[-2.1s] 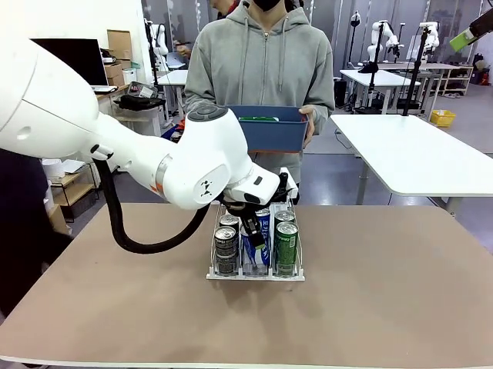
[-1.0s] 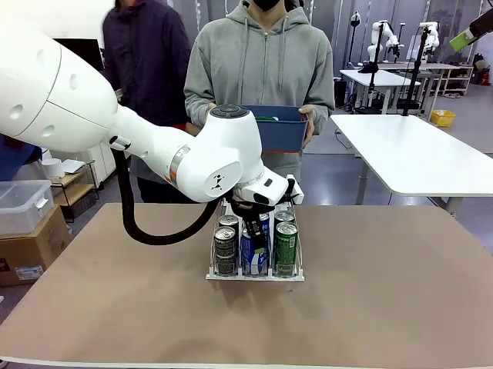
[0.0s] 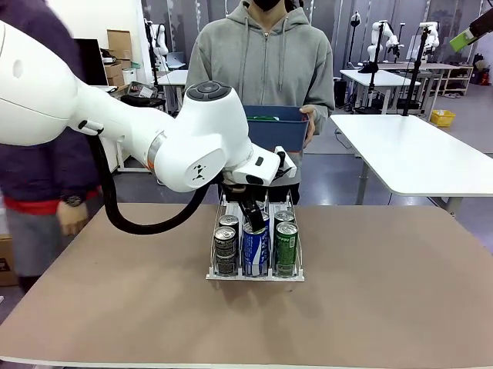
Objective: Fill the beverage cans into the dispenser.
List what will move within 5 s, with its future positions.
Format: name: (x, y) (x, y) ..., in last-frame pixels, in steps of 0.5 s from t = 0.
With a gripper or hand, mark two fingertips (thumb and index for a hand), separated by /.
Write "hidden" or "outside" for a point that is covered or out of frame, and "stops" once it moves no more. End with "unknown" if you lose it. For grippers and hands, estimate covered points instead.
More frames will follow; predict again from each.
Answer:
green can with white label: (258, 125) (258, 125) (259, 125) (259, 125) (259, 126) (260, 126) hidden hidden hidden (274, 96) (310, 37)
blue plastic bin: (262, 129) (263, 129) (263, 129) (262, 129) (263, 129) (263, 128) (262, 126) (261, 125) (260, 125) (258, 125) (250, 125)
hand on the right: (300, 110)/(305, 144) (300, 110)/(305, 144) (300, 110)/(306, 144) (300, 110)/(306, 144) (301, 110)/(306, 144) (302, 109)/(307, 143) (300, 108)/(307, 141) (284, 109)/(290, 129) (267, 110)/(273, 118) (275, 98)/(278, 103) (310, 48)/(310, 45)
robot's left gripper: (258, 231)/(245, 204) (259, 231)/(246, 204) (254, 228)/(243, 201) (221, 186)/(213, 166) (186, 134)/(178, 120) (187, 102)/(176, 88) (189, 105)/(178, 91) (184, 90)/(175, 79) (169, 66)/(161, 56) stops

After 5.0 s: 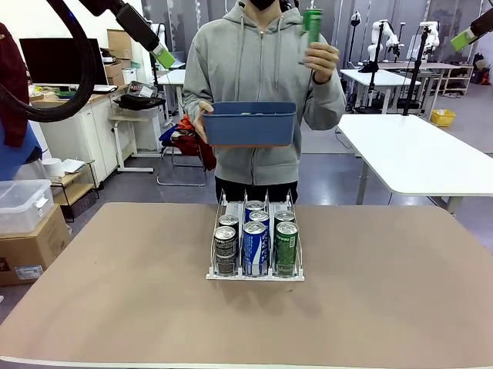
green can with white label: (310, 37) (355, 81) (358, 87) (365, 91) (366, 91) (367, 91) (367, 91) (368, 91) (369, 91) stops
black beverage can: (254, 123) (234, 125) (227, 131) (236, 128) hidden hidden hidden hidden hidden hidden hidden
blue plastic bin: (250, 125) (223, 128) (214, 135) (225, 130) (228, 131) (232, 132) (235, 132) (236, 133) stops
hand on the left: (212, 110)/(206, 141) (186, 111)/(178, 141) (177, 120)/(169, 145) (188, 115)/(179, 146) (192, 116)/(183, 147) (195, 117)/(187, 148) (198, 118)/(190, 149) stops
hand on the right: (310, 48)/(310, 45) (342, 83)/(355, 97) (342, 87)/(358, 103) (349, 89)/(365, 108) (350, 89)/(365, 109) (351, 89)/(366, 109) (351, 89)/(366, 109) stops
robot's right gripper: (467, 41)/(453, 46) (467, 41)/(453, 46) (467, 41)/(453, 46) (467, 41)/(453, 46) (442, 59)/(433, 62) (414, 55)/(408, 57) (398, 60)/(393, 64) (388, 69)/(383, 73) (381, 77)/(376, 81) (379, 83)/(375, 86) (380, 83)/(376, 86)

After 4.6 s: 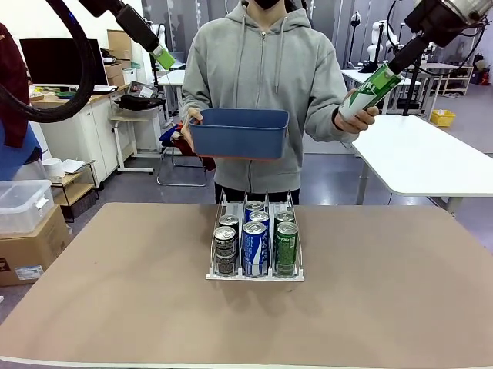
green can with white label: (370, 91) (372, 91) (373, 92) (373, 92) (373, 92) (373, 92) (372, 93) (372, 93) (371, 100) (368, 137) (362, 162)
blue plastic bin: (240, 134) (240, 134) (240, 133) (241, 133) (241, 132) (241, 131) (236, 132) (234, 132) (241, 129) (249, 127) (253, 126)
hand on the left: (202, 118)/(194, 151) (202, 118)/(194, 151) (202, 117)/(195, 149) (203, 117)/(195, 149) (204, 117)/(196, 149) (203, 117)/(195, 148) (198, 117)/(191, 149) (194, 119)/(189, 151) (203, 115)/(196, 147) (211, 111)/(204, 142) (216, 109)/(208, 140)
hand on the right: (354, 90)/(368, 110) (356, 89)/(370, 109) (356, 89)/(371, 109) (356, 89)/(371, 109) (356, 89)/(371, 109) (356, 87)/(375, 111) (359, 82)/(395, 124) (353, 104)/(383, 135) (320, 104)/(331, 134) (303, 105)/(307, 138) (296, 105)/(298, 139)
robot's right gripper: (380, 83)/(376, 86) (378, 85)/(374, 87) (375, 88)/(374, 89) (377, 86)/(374, 88) (377, 87)/(374, 88) (377, 87)/(374, 88) (377, 87)/(373, 88) (377, 87)/(373, 88) (378, 90)/(374, 91) (385, 121)/(373, 121) (359, 171)/(345, 173)

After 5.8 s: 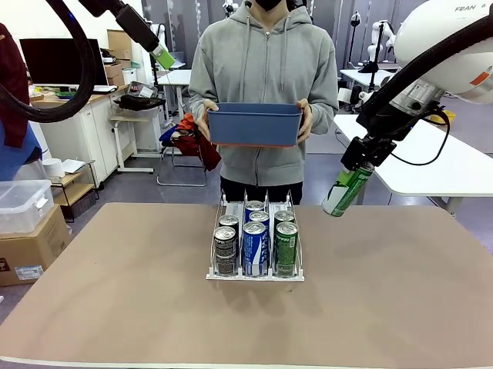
green can with white label: (348, 189) (344, 204) (332, 222) (314, 239) (302, 246) (298, 247) (297, 247) (293, 240) (291, 241) (289, 248) (287, 250)
green beverage can: (286, 249) (286, 249) (286, 249) (286, 249) (286, 249) (286, 249) (286, 246) (284, 237) stops
green beverage can: (284, 236) (284, 236) (284, 236) (284, 236) (284, 236) (284, 236) (284, 234) (283, 226) stops
robot's right gripper: (355, 181)/(341, 183) (354, 195)/(339, 197) (339, 212)/(323, 218) (320, 230)/(305, 238) (310, 235)/(295, 244) (307, 236)/(292, 244) (305, 237)/(290, 245) (300, 229)/(286, 236) (300, 229)/(286, 237) (296, 238)/(283, 246) (299, 235)/(280, 247)

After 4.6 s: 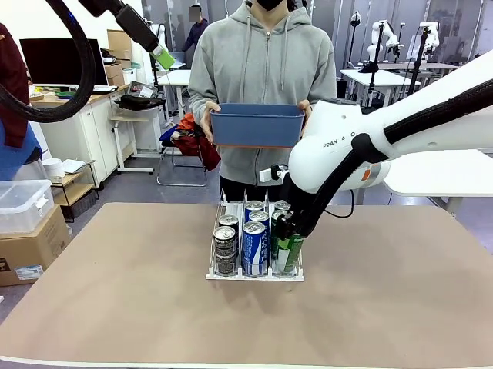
hand on the left: (220, 109)/(213, 142) (220, 109)/(213, 142) (220, 109)/(213, 142) (220, 109)/(213, 142) (221, 109)/(213, 142) (221, 108)/(213, 142) (222, 108)/(215, 141) (235, 110)/(229, 135) (256, 114)/(250, 124) (245, 100)/(243, 107) (225, 81)/(230, 90)
robot's right gripper: (296, 239)/(283, 247) (300, 233)/(279, 246) (303, 225)/(280, 236) (304, 224)/(280, 235) (305, 220)/(281, 231) (335, 169)/(316, 177) (363, 125)/(349, 128) (373, 91)/(358, 93) (372, 89)/(357, 92) (381, 62)/(365, 66) (381, 59)/(365, 64)

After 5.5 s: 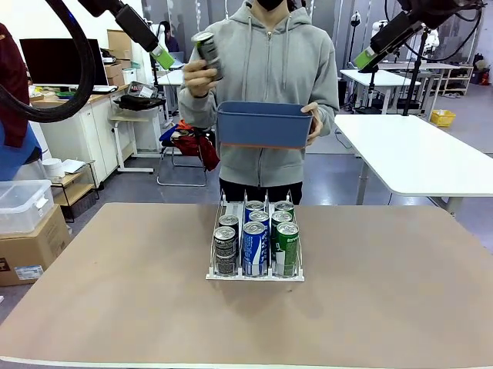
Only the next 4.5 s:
black beverage can: (208, 57) (188, 80) (169, 103) (173, 104) (177, 105) (183, 106) (182, 103) (181, 102) (179, 104) (177, 105)
blue plastic bin: (264, 125) (252, 125) (240, 125) (245, 127) (249, 128) (254, 129) (255, 129) stops
hand on the left: (206, 63)/(216, 72) (195, 79)/(197, 96) (183, 95)/(178, 121) (188, 97)/(181, 122) (192, 98)/(185, 123) (197, 99)/(190, 125) (198, 97)/(190, 123) (197, 97)/(189, 122) (195, 97)/(187, 122) (193, 98)/(185, 123)
hand on the right: (301, 110)/(308, 138) (289, 110)/(296, 138) (277, 109)/(284, 138) (281, 111)/(289, 139) (286, 113)/(294, 141) (291, 114)/(299, 142) (293, 115)/(300, 143) (294, 116)/(301, 145) stops
robot's left gripper: (170, 67)/(162, 56) (170, 66)/(162, 56) (170, 66)/(162, 56) (170, 66)/(162, 56) (170, 66)/(162, 56) (170, 66)/(162, 56) (168, 67)/(160, 54) (172, 75)/(159, 57) (177, 88)/(160, 72) (180, 96)/(163, 81)

